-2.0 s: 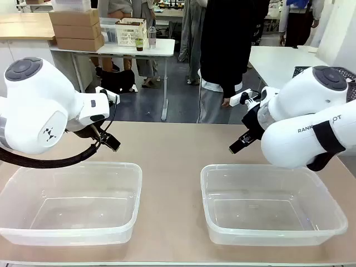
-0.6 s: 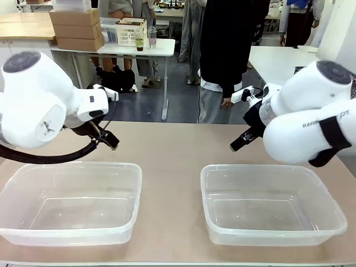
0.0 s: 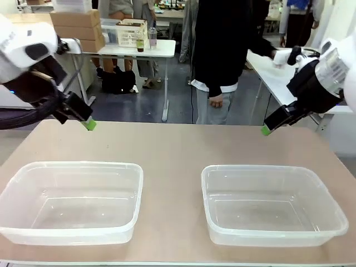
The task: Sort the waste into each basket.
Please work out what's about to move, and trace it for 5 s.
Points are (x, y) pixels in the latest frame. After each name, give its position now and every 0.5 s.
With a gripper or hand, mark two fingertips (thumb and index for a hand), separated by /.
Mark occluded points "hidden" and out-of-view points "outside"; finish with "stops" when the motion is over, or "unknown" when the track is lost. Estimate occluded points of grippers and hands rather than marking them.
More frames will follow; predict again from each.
dark grey perforated basket: (327, 87) (325, 86) (310, 119) (304, 136) stops
crushed black Pepsi can: hidden hidden (303, 143) (301, 145) (301, 146) (301, 146) (299, 142) (296, 137) hidden hidden hidden
hand on the left: (221, 105)/(213, 106) (184, 113)/(181, 117) (186, 112)/(183, 116) (195, 113)/(192, 117) (217, 112)/(212, 117) (295, 128)/(291, 137) (308, 130)/(305, 138) (300, 127)/(298, 133) (311, 130)/(312, 139) (320, 133)/(323, 144) (308, 127)/(308, 137)
hand on the right: (276, 58)/(284, 61) (308, 72)/(315, 71) (310, 101)/(321, 99) (315, 104)/(332, 115) (305, 102)/(323, 112) (317, 129)/(325, 127) outside outside outside outside outside
robot's left gripper: (90, 127)/(65, 119) (83, 113)/(67, 116) (14, 63)/(23, 97) (21, 70)/(29, 102) (28, 86)/(28, 113) outside (0, 166)/outside outside (6, 181)/outside (34, 192)/(6, 193) (26, 191)/(24, 192)
robot's right gripper: (287, 123)/(263, 131) (293, 118)/(277, 110) (333, 118)/(342, 85) (325, 124)/(330, 93) (319, 126)/(322, 96) (223, 153)/(203, 133) (176, 179)/(147, 172) (172, 192)/(138, 182) (158, 198)/(124, 185) (146, 209)/(113, 204) (137, 200)/(118, 197)

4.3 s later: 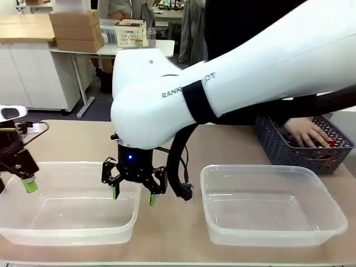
clear plastic bin: (68, 203) (68, 203) (67, 202) (67, 202) (67, 202) (71, 193) (91, 174) (108, 162) (123, 159) (162, 151) (181, 150)
crushed red can: (328, 146) (326, 144) (324, 142) (323, 141) (322, 136) (316, 135) (308, 135) (299, 135) stops
crushed red can: hidden hidden hidden (302, 132) hidden hidden hidden (313, 139) hidden (314, 142) hidden
hand on the left: (325, 135)/(329, 146) (313, 129)/(314, 140) (301, 123)/(299, 134) (288, 117)/(285, 127) (308, 133)/(307, 143) (314, 130)/(312, 140) (309, 128)/(305, 137) (307, 131)/(305, 140) (308, 131)/(307, 139) (307, 127)/(306, 134) (304, 129)/(304, 137)
hand on the right: outside outside outside (293, 120)/(318, 127) (306, 116)/(318, 118) (304, 112)/(314, 117) (298, 116)/(313, 125) (298, 120)/(319, 134) (300, 121)/(320, 133) (302, 121)/(317, 131) (302, 121)/(315, 132)
robot's left gripper: (28, 191)/outside (30, 195)/(14, 196) (28, 183)/(21, 183) (24, 184)/(22, 184) (24, 184)/(22, 184) (16, 185)/(13, 185) (30, 159)/(28, 159) (62, 138)/(60, 138) (58, 141)/(56, 142) (105, 132)/(103, 133) (127, 133)/(125, 133)
robot's right gripper: (153, 203)/(119, 195) (142, 202)/(110, 197) (137, 200)/(126, 199) (143, 200)/(134, 199) (141, 199)/(138, 199) (143, 188)/(140, 188) (180, 167)/(176, 167) (201, 160)/(198, 159) (200, 161)/(196, 161) (229, 145)/(226, 145) (244, 145)/(242, 144)

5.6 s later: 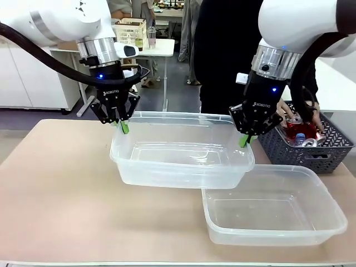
crushed red can: (295, 126) (321, 98) (207, 67) (194, 113) (183, 151) (174, 152) (169, 154) (168, 156) (167, 158) stops
crushed red can: (313, 132) (304, 133) (306, 132) hidden hidden hidden (208, 152) (210, 151) (212, 151) stops
crushed black Pepsi can: (308, 147) (311, 152) (311, 152) (311, 152) (311, 151) (311, 147) (293, 145) (246, 147) (199, 150) (190, 150) (190, 149)
plastic bottle with purple label and blue cap: (304, 147) (312, 150) (312, 150) (312, 150) (312, 150) (309, 151) (306, 150) (304, 147) (302, 145) stops
hand on the left: (293, 116)/(285, 125) (298, 114)/(295, 121) (205, 70)/(209, 82) (232, 70)/(235, 82) (249, 72)/(251, 84) (228, 83)/(227, 96) (213, 92)/(207, 104) (205, 96)/(195, 107) (198, 101)/(183, 110) (183, 104)/(171, 113) (167, 105)/(160, 115)
hand on the right: (310, 121)/(323, 131) (316, 91)/(328, 92) (298, 120)/(324, 129) outside outside outside (305, 133)/(322, 140) (305, 117)/(317, 122) (305, 102)/(312, 104) (277, 99)/(283, 108) (242, 100)/(247, 118)

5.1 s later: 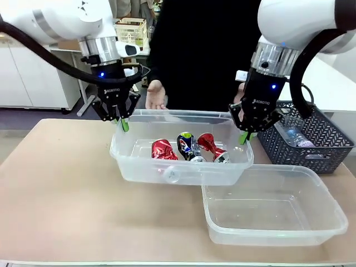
clear plastic bin: (181, 147) (177, 123) (176, 114) (177, 114) (178, 115) (178, 116) (177, 116) (177, 116) (178, 115) (173, 112) (159, 108)
crushed red can: (165, 157) (162, 132) (162, 122) (162, 122) (164, 124) (165, 125) (164, 125) (164, 125) (165, 123) (160, 120) (147, 114)
crushed red can: (213, 149) (205, 125) (202, 116) (203, 116) (204, 117) (204, 119) (203, 119) (202, 118) (202, 117) (197, 115) (178, 110)
crushed black Pepsi can: (190, 149) (184, 125) (183, 116) (184, 117) (185, 118) (185, 120) (184, 120) (184, 120) (185, 118) (181, 115) (167, 111)
hand on the left: (164, 106)/(157, 116) (148, 88)/(152, 109) (142, 81)/(150, 107) (144, 82)/(151, 108) (145, 84)/(152, 110) (146, 85)/(153, 111) (145, 85)/(154, 111) (145, 85)/(154, 111) (145, 85)/(154, 110) (137, 86)/(146, 106) (122, 88)/(125, 103)
hand on the right: (235, 100)/(240, 120) (221, 89)/(216, 112) (215, 85)/(207, 109) (215, 86)/(207, 109) (214, 87)/(208, 110) (214, 89)/(208, 111) (213, 90)/(207, 111) (213, 90)/(206, 111) (213, 89)/(206, 110) (208, 88)/(202, 109) (198, 92)/(193, 111)
robot's left gripper: (127, 132)/(125, 132) (127, 102)/(126, 102) (132, 101)/(130, 101) (132, 101)/(130, 101) (141, 97)/(120, 100) (141, 93)/(123, 96) (143, 89)/(117, 92) (143, 88)/(117, 91) (149, 86)/(122, 90) (170, 97)/(138, 102) (168, 111)/(136, 113)
robot's right gripper: (245, 146)/(243, 145) (232, 112)/(230, 111) (230, 112)/(228, 112) (230, 111)/(228, 111) (245, 105)/(220, 101) (249, 100)/(228, 95) (250, 100)/(225, 92) (250, 100)/(224, 92) (259, 99)/(233, 91) (346, 127)/(316, 118) outside/(329, 130)

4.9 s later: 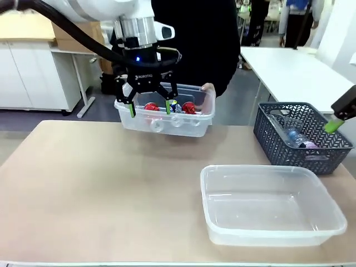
clear plastic bin: (165, 109) (136, 104) (51, 131) (49, 133) stops
clear plastic bin: (273, 204) (273, 204) (273, 204) (273, 204) (273, 204) (273, 204) (273, 204) (274, 204) (271, 205) (234, 181) (188, 152)
crushed red can: (154, 116) (120, 106) (56, 155) stops
crushed red can: (191, 112) (126, 100) (64, 123) (63, 127) stops
crushed black Pepsi can: (175, 112) (133, 106) (64, 135) (63, 139) stops
clear plastic cup: (291, 126) (291, 126) (291, 126) (291, 126) (291, 126) (291, 126) hidden (308, 122) (305, 129) (306, 135) (307, 140)
hand on the left: (127, 87)/(133, 103) (101, 95)/(93, 103) (73, 107)/(63, 116) (50, 93)/(63, 113) outside outside (299, 125)/(295, 137) (303, 130)/(298, 145) (301, 133)/(297, 146) (301, 135)/(295, 144) (300, 137)/(292, 141)
hand on the right: (202, 88)/(198, 108) (182, 107)/(172, 125) (204, 107)/(207, 113) (214, 109)/(217, 115) (220, 116)/(222, 120) (234, 92)/(233, 100) (295, 121)/(300, 131) (320, 123)/(328, 125) (299, 119)/(312, 129) (297, 118)/(308, 130) (300, 118)/(308, 131)
robot's left gripper: (168, 114)/(136, 117) (181, 132)/(148, 136) (211, 174)/(178, 182) (210, 172)/(179, 180) (214, 184)/(184, 189) (213, 187)/(186, 190) (210, 194)/(195, 195) (207, 195)/(205, 195) (204, 193)/(203, 193) (168, 158)/(166, 159) (125, 139)/(123, 139)
robot's right gripper: outside/(330, 130) (351, 152)/(322, 146) (344, 188)/(316, 185) (341, 189)/(313, 187) (335, 200)/(309, 201) (331, 197)/(309, 199) (327, 196)/(314, 196) (320, 196)/(318, 196) (321, 199)/(319, 199) (298, 182)/(296, 181) (250, 144)/(248, 143)

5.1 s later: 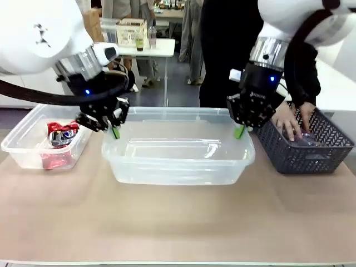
plastic bottle with purple label and blue cap: (305, 141) (305, 142) (301, 141) (300, 137) (274, 91) (181, 73) (169, 126) (172, 147) (175, 153) (175, 155) (175, 156)
clear plastic cup: (307, 141) (311, 145) (306, 145) (306, 146) (307, 148) (309, 147) (299, 114) (228, 76) (179, 110) (170, 146) (172, 150)
large clear plastic bottle: (282, 133) (282, 133) (280, 135) (280, 135) (280, 135) (280, 135) (280, 135) (280, 135) (281, 135) (264, 135) (234, 134)
hand on the left: (300, 137)/(292, 140) (316, 139)/(310, 142) (302, 139)/(299, 146) (291, 132)/(291, 142) (276, 99)/(270, 103) (176, 70)/(165, 81) (183, 88)/(174, 95) (194, 70)/(185, 83) (184, 85)/(174, 99) (178, 109)/(167, 120) (186, 120)/(173, 128)
hand on the right: (300, 118)/(308, 131) (299, 117)/(305, 120) (296, 122)/(301, 129) (289, 113)/(309, 136) (284, 91)/(294, 97) (299, 135)/(327, 142) (290, 112)/(306, 118) (276, 97)/(285, 105) (271, 110)/(285, 123) outside outside
robot's right gripper: (243, 140)/(241, 140) (234, 141)/(233, 140) stops

